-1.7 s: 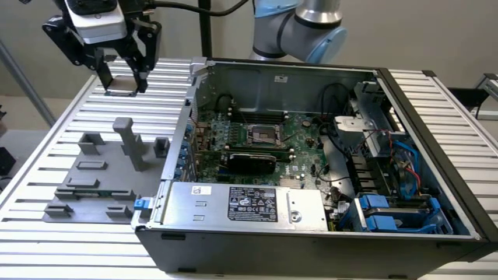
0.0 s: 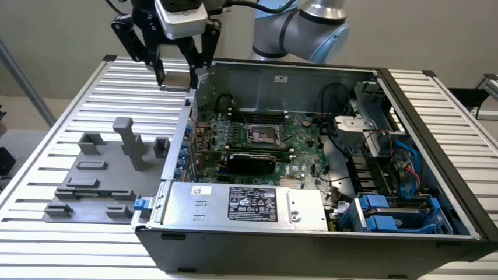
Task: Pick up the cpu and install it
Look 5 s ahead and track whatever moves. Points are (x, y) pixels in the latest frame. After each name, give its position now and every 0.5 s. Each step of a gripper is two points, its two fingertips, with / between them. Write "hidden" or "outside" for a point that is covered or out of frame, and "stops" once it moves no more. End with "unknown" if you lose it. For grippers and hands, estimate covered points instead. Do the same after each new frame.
square silver CPU: (176, 81) (191, 79) (205, 77) (217, 75) (228, 73) (240, 72) (249, 71) (258, 71) (263, 74) (269, 78) (272, 81)
gripper: (196, 86)/(167, 85) (209, 84)/(181, 82) (222, 82)/(195, 80) (234, 80)/(208, 79) (244, 78)/(219, 77) (254, 77)/(229, 75) (262, 75)/(238, 74) (269, 75)/(246, 74) (275, 78)/(252, 77) (282, 82)/(260, 81) (282, 86)/(260, 84)

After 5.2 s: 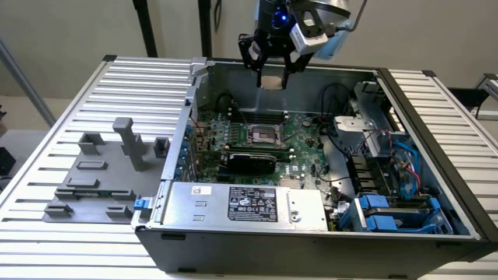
gripper: (282, 87)/(261, 86) (283, 89)/(262, 87) (283, 89)/(262, 87) (284, 89)/(262, 87) (283, 89)/(262, 87) (283, 89)/(262, 87) (283, 90)/(262, 88) (284, 91)/(262, 88) (283, 93)/(262, 89) (283, 95)/(263, 90) (283, 97)/(263, 91)

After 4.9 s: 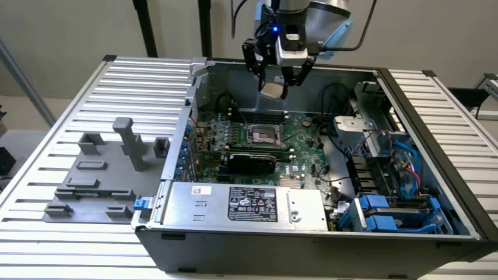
square silver CPU: (272, 91) (272, 93) (272, 95) (272, 97) (271, 98) (271, 100) (270, 102) (270, 104) (269, 107) (269, 109) (269, 112)
gripper: (283, 97)/(263, 91) (283, 99)/(264, 92) (282, 101)/(264, 93) (282, 103)/(265, 94) (281, 106)/(265, 96) (280, 108)/(266, 97) (279, 110)/(266, 99) (278, 113)/(267, 101) (277, 115)/(267, 103) (276, 118)/(268, 105) (275, 120)/(269, 107)

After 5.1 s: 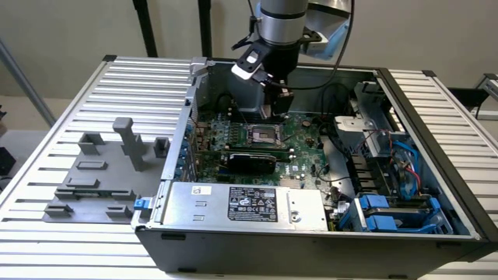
square silver CPU: (269, 112) (269, 114) (268, 117) (267, 120) (264, 123) (264, 126) (264, 128) (264, 131) stops
gripper: (275, 121)/(269, 108) (273, 123)/(269, 110) (272, 126)/(270, 112) (269, 129)/(268, 115) (266, 131)/(265, 118) (265, 134)/(265, 121) (265, 136)/(264, 123) (265, 138)/(265, 125) stops

